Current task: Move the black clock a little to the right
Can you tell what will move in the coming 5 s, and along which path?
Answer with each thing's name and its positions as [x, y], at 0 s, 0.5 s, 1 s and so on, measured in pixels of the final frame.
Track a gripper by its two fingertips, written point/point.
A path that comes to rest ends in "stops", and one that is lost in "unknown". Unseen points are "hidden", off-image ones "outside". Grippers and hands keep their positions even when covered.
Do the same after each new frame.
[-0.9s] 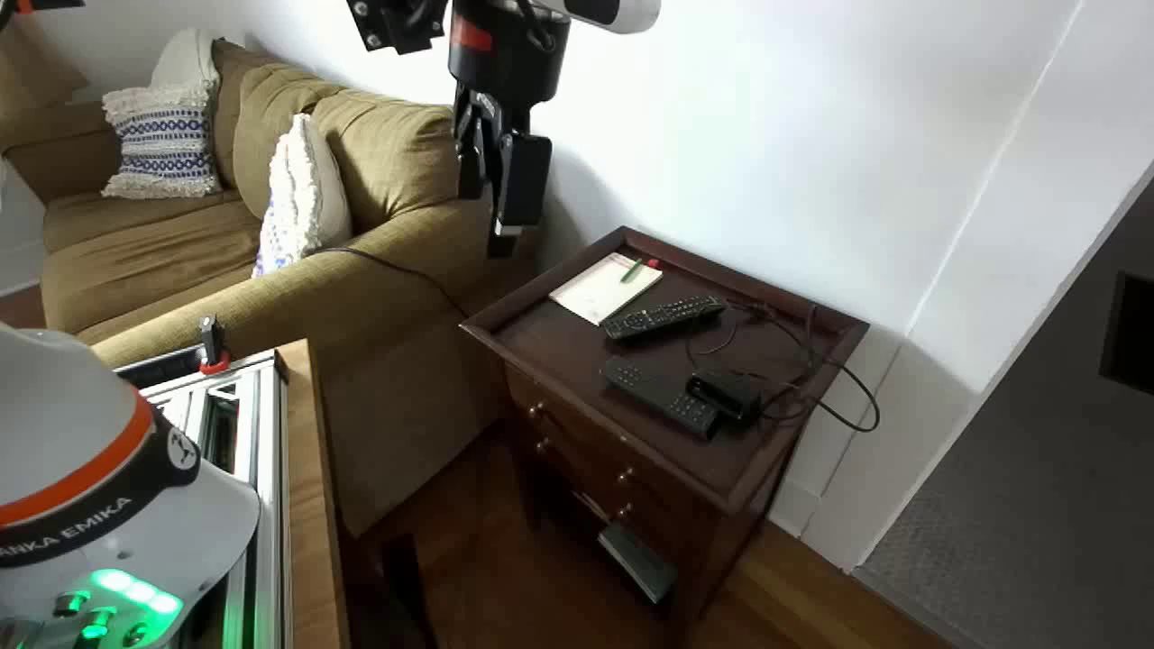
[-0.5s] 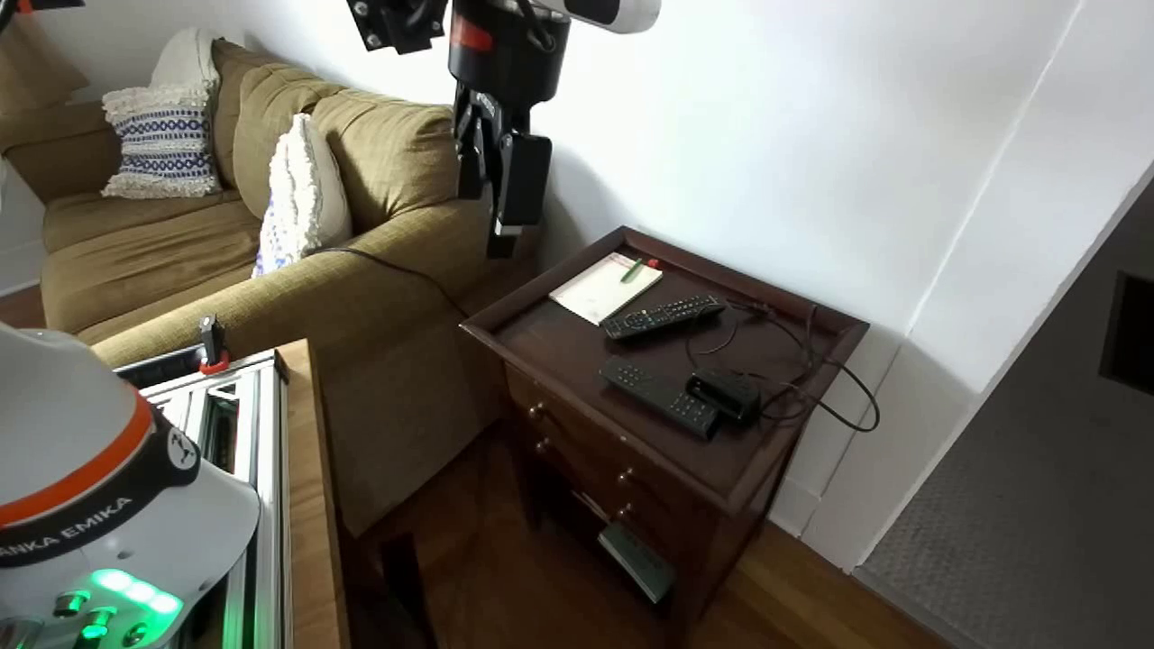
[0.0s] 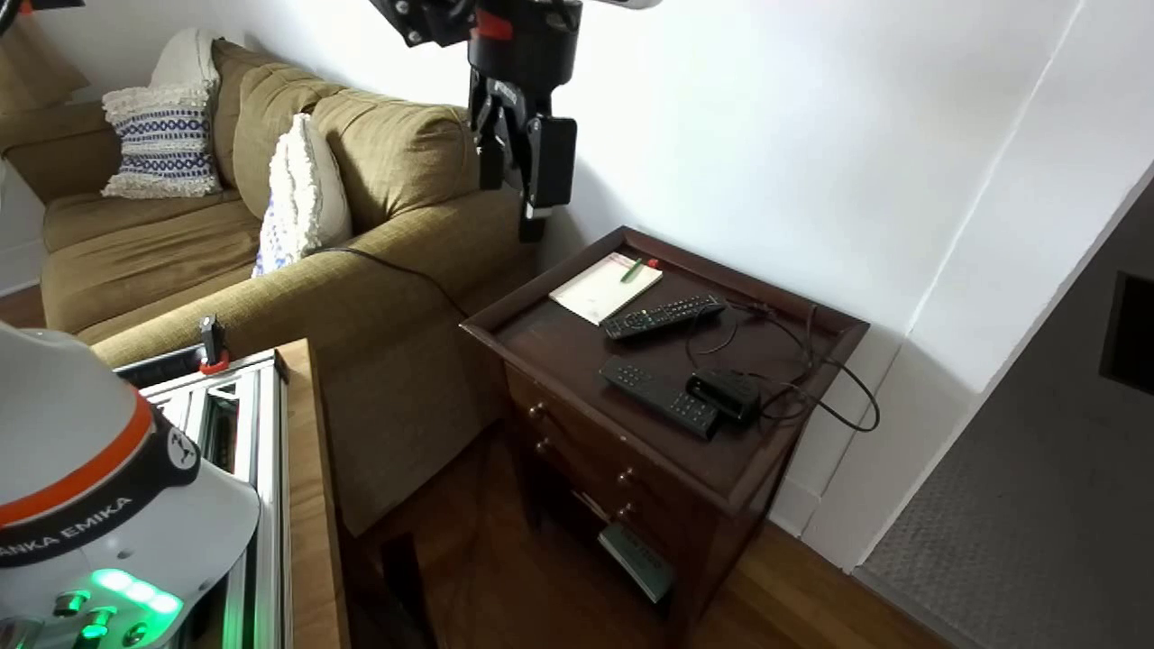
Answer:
gripper: [531, 241]/[493, 194] [625, 221]/[565, 194] [723, 248]/[658, 221] [761, 328]/[699, 297] [772, 343]/[710, 311] [767, 334]/[707, 303] [775, 351]/[718, 320] [782, 375]/[727, 343] [784, 384]/[736, 356] [782, 390]/[738, 365] [786, 391]/[741, 364]

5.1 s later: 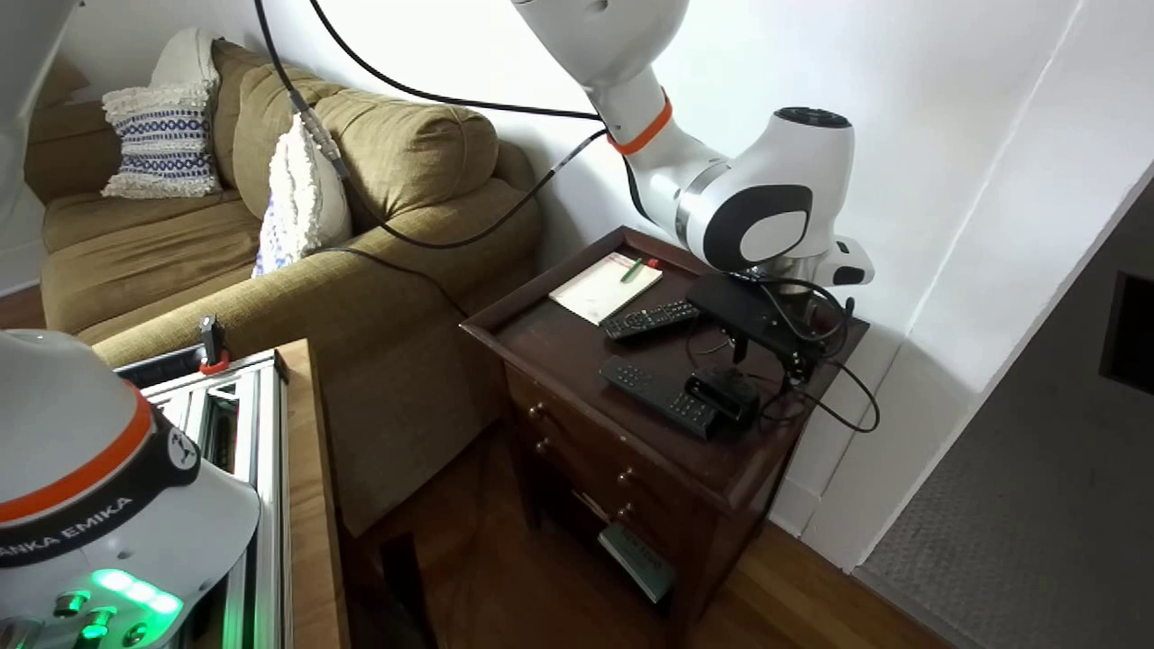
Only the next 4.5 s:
gripper: [786, 390]/[742, 363] [785, 392]/[738, 362] [783, 398]/[737, 369] [780, 397]/[735, 368] [778, 398]/[736, 371] [768, 387]/[752, 377] [765, 384]/[756, 379] [769, 382]/[764, 379] [794, 398]/[764, 379] [796, 400]/[749, 370]

